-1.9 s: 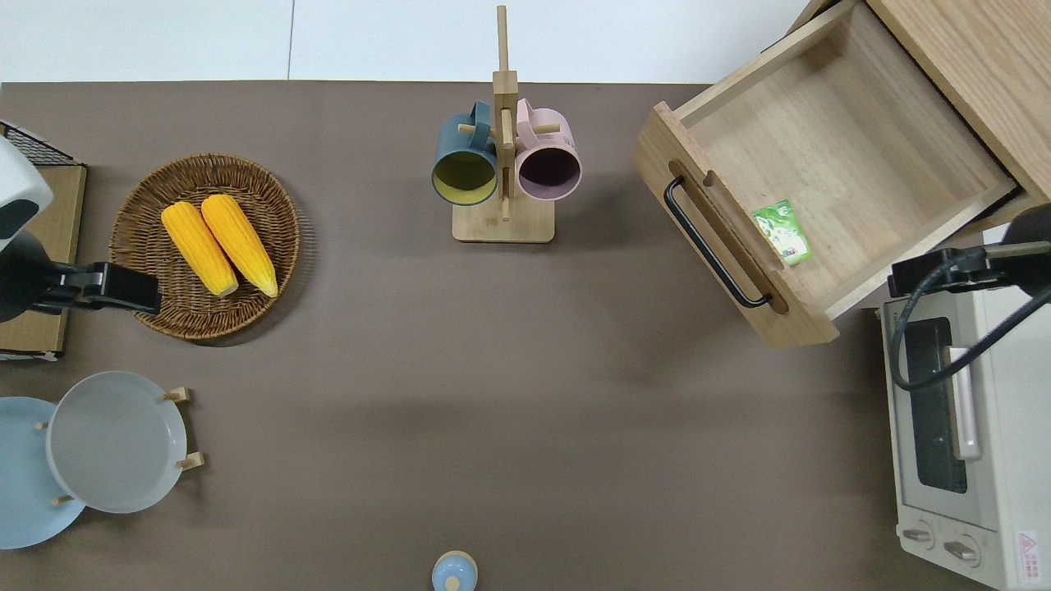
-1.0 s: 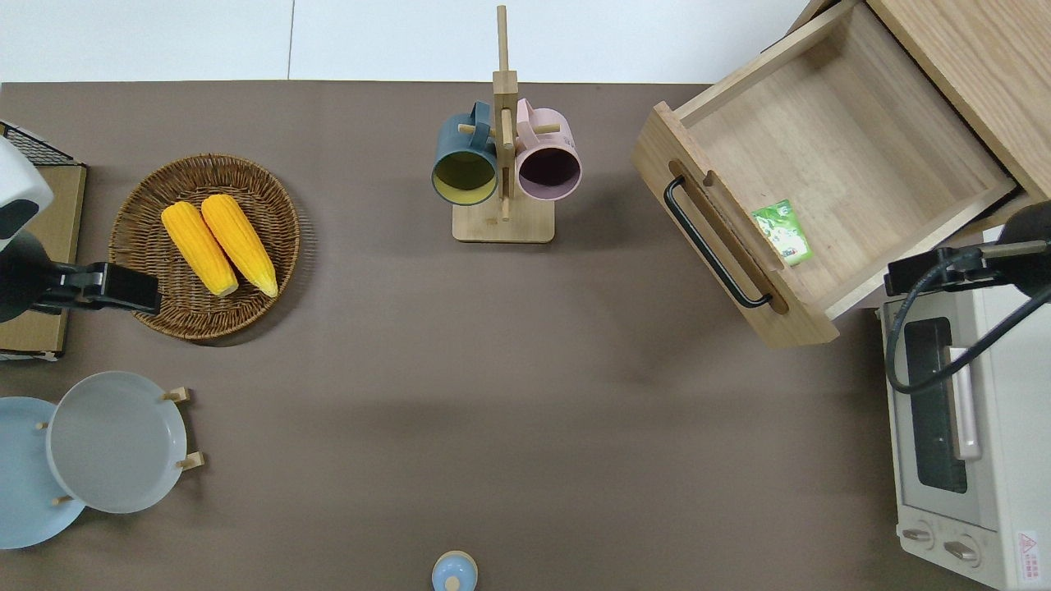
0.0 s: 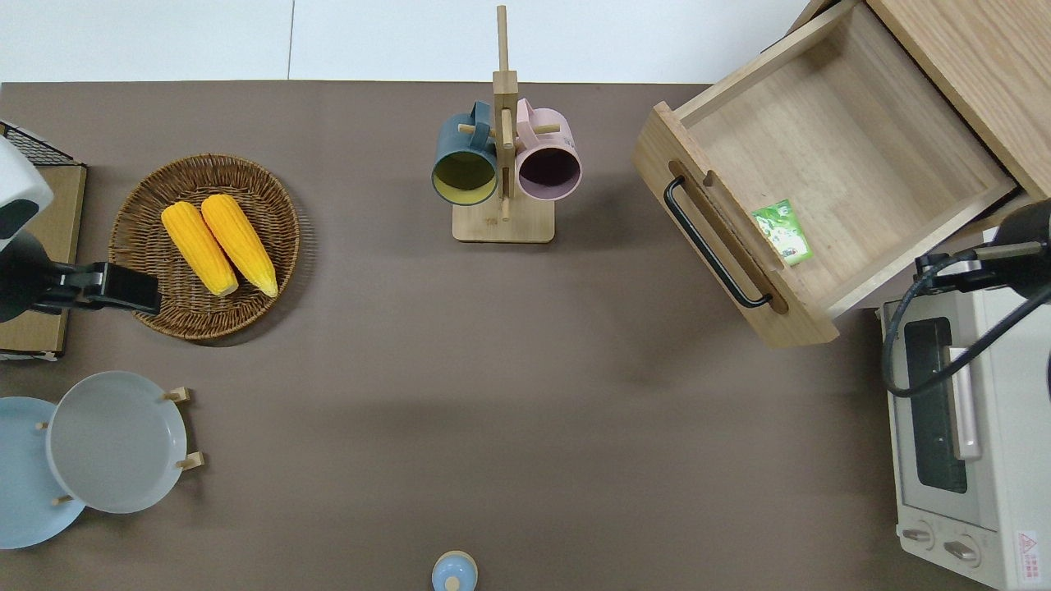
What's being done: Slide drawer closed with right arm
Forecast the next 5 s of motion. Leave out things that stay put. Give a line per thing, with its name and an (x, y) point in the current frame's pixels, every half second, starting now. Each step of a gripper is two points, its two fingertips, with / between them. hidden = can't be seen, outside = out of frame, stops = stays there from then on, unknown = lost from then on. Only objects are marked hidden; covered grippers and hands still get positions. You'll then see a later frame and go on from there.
right gripper: (916, 263)/(916, 287) (920, 264)/(920, 288) (943, 281)/(943, 304) (921, 282)/(921, 306) (792, 318)/(795, 340) (724, 305)/(730, 325) (678, 284)/(686, 302) (661, 261)/(671, 278) (673, 249)/(683, 265) (693, 241)/(703, 257) (716, 231)/(726, 247)

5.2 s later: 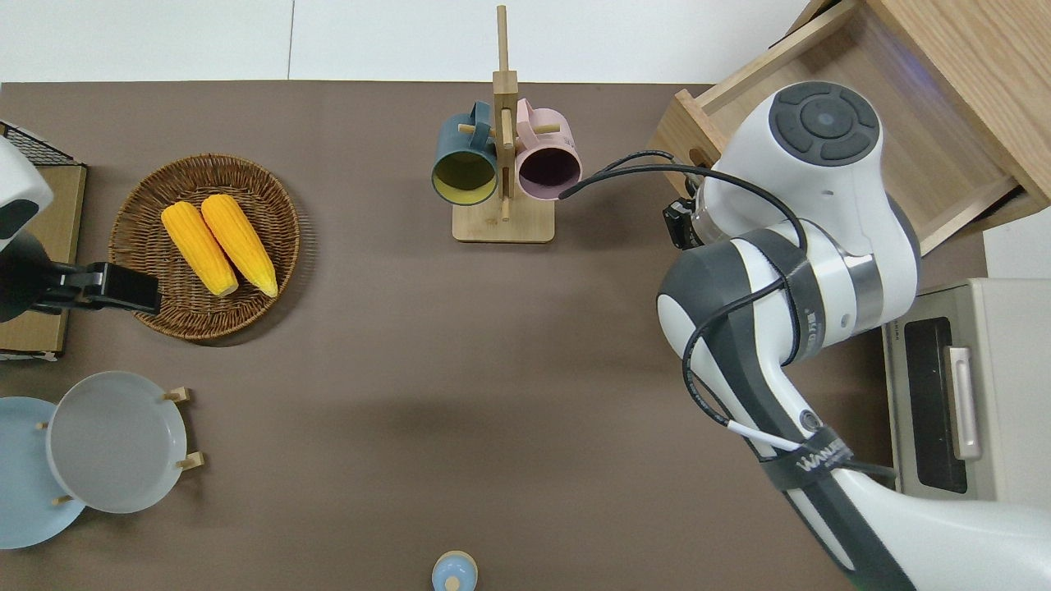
wooden drawer with black handle: (842, 164) (878, 141) (911, 119) (943, 97) (969, 81) (989, 68) stops
right gripper: (726, 225)/(736, 241) (766, 199)/(776, 215) (803, 174)/(813, 191) (843, 153)/(853, 169) (871, 133)/(881, 150) (892, 120)/(901, 137) (890, 121)/(900, 137) (850, 149)/(859, 166) (827, 217)/(833, 236) (867, 276)/(870, 298) (872, 285)/(874, 308)

